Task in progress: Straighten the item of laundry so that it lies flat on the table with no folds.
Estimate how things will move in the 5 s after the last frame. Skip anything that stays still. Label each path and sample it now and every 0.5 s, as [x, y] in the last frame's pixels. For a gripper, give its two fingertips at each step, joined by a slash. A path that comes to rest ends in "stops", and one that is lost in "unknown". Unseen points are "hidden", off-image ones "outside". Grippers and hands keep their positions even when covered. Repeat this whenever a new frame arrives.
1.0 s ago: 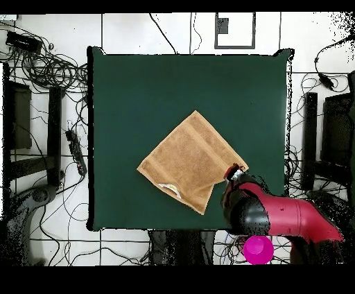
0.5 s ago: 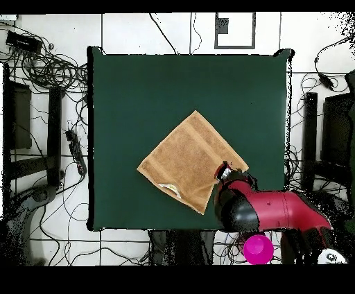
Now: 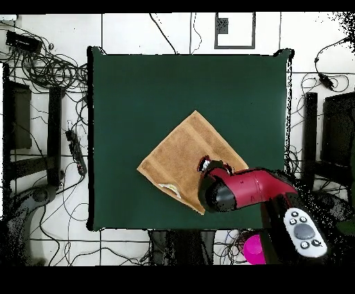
tan towel: [192, 162] [192, 162] [192, 162] [192, 162] [194, 161] [194, 160] [195, 160] [201, 148] [209, 137] [216, 132] [217, 131]
gripper: [210, 156]/[220, 160] [204, 150]/[211, 153] [207, 143]/[207, 143] [211, 135]/[211, 135] [215, 133]/[215, 133] [215, 133]/[215, 133] [215, 131]/[215, 131] [222, 116]/[222, 116] [235, 104]/[235, 104] [244, 101]/[244, 101] [255, 114]/[255, 114]

